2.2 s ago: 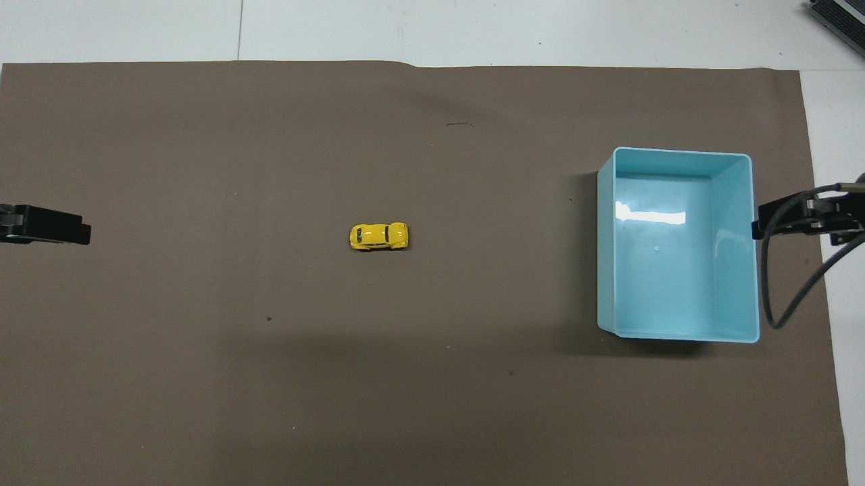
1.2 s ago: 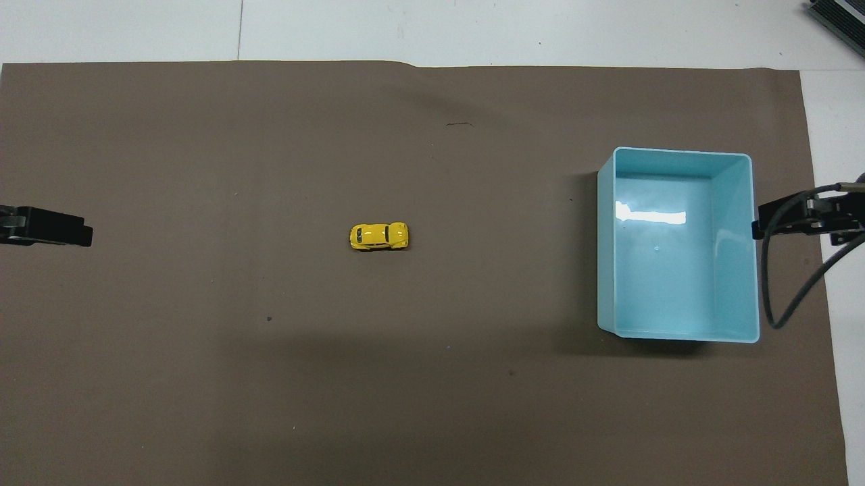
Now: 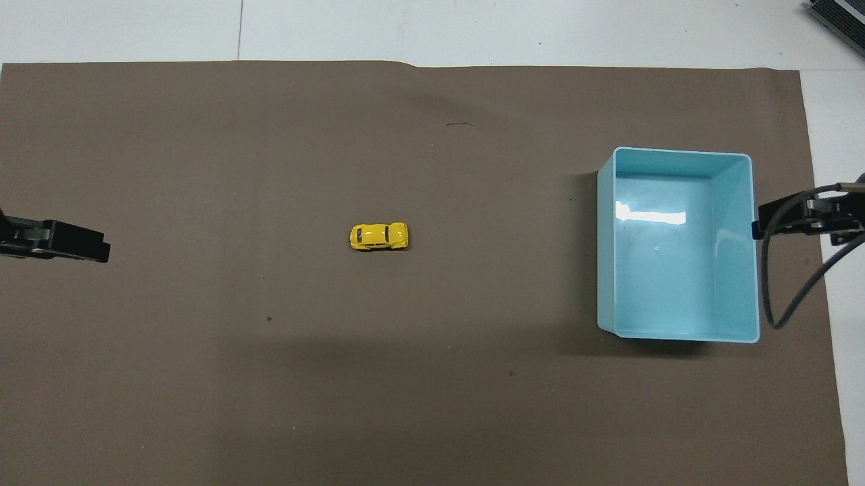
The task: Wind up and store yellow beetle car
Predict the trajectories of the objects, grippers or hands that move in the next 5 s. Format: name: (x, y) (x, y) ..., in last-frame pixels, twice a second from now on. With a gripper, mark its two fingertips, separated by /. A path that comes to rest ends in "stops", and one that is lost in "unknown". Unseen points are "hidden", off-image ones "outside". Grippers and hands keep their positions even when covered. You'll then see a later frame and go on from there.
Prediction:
robot's left gripper: (98, 252)/(19, 249) (122, 214)/(50, 242) (150, 202)/(104, 259) (197, 177)/(186, 243) (265, 177)/(265, 236) (325, 190)/(328, 243) (360, 205)/(367, 253) (371, 209)/(379, 255) (371, 211)/(377, 252) (376, 222)/(377, 243) (374, 222)/(375, 243)

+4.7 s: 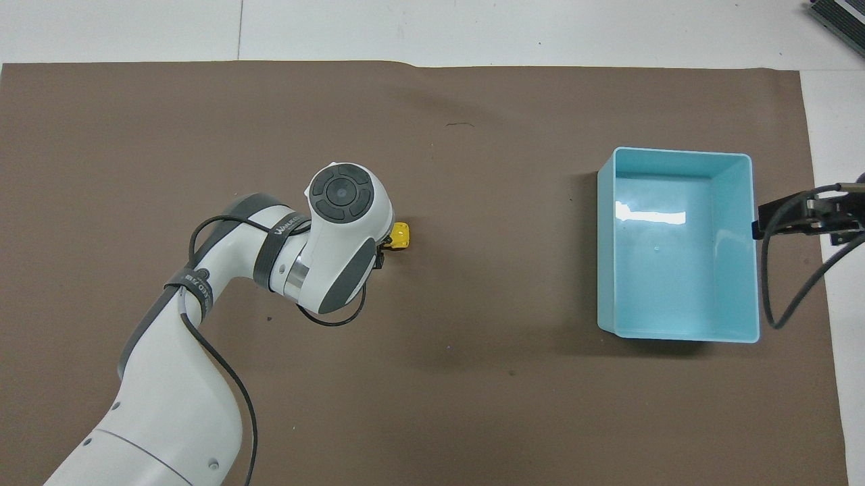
yellow beetle toy car: (380, 235) (372, 234) (344, 231) (318, 230) (334, 230) (408, 230) (524, 225) (559, 223) stops
robot's left gripper: (376, 222)/(377, 243) (367, 221)/(369, 242) (337, 219)/(339, 239) (310, 216)/(312, 237) (295, 208)/(298, 238) (283, 194)/(288, 240) (283, 186)/(290, 234) (275, 170)/(282, 222) (234, 151)/(245, 207) (208, 140)/(211, 202) (192, 144)/(167, 205)

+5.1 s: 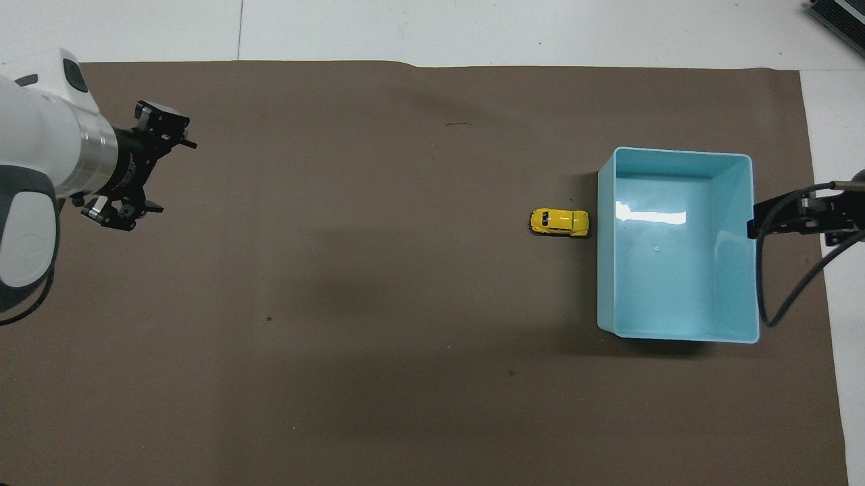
robot's left gripper: (185, 144)/(155, 203) (160, 151)/(105, 190) (114, 175)/(46, 198) (71, 209)/outside (86, 237)/(9, 236) (88, 237)/(11, 235) (86, 225)/(9, 223) (81, 228)/(2, 226) (80, 241)/(2, 239) stops
robot's right gripper: (828, 236)/(754, 230) (801, 253)/(729, 229) (752, 264)/(692, 220) (677, 263)/(641, 206) (627, 254)/(613, 196) (584, 245)/(580, 191) (563, 238)/(561, 188) (556, 244)/(555, 197) (564, 245)/(561, 207) (560, 232)/(557, 209) (562, 227)/(559, 203)

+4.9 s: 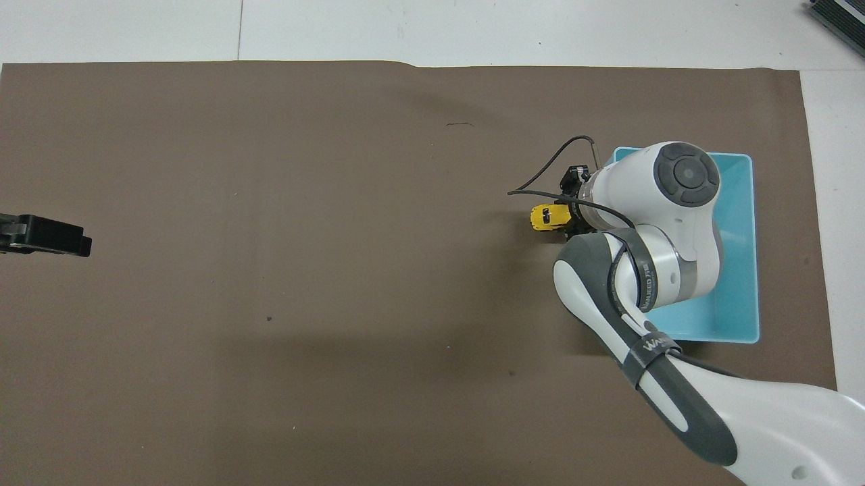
yellow beetle toy car: (561, 216) (562, 217) (582, 224) (619, 234) (677, 237) (707, 248) (697, 256) (684, 263) (672, 272) (663, 280) (654, 282)
robot's right gripper: (563, 227)/(560, 204) (566, 231)/(563, 205) (583, 236)/(574, 210) (628, 241)/(611, 219) (687, 237)/(664, 222) (718, 245)/(692, 239) (711, 257)/(685, 253) (696, 262)/(671, 260) (682, 273)/(658, 271) (674, 280)/(651, 279) (670, 282)/(646, 280)

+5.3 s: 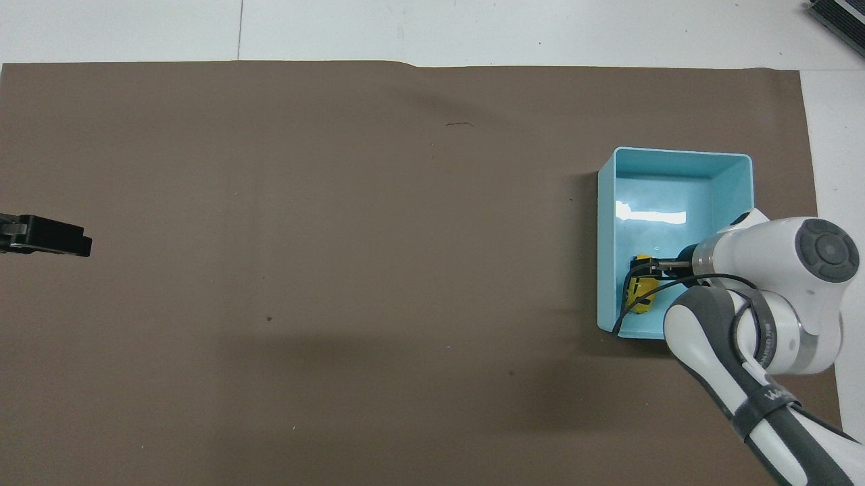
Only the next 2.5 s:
robot's right gripper: (681, 274)/(636, 272) (699, 251)/(648, 250) (730, 239)/(674, 238) (756, 232)/(695, 231) (797, 228)/(728, 226) (812, 231)/(741, 229)

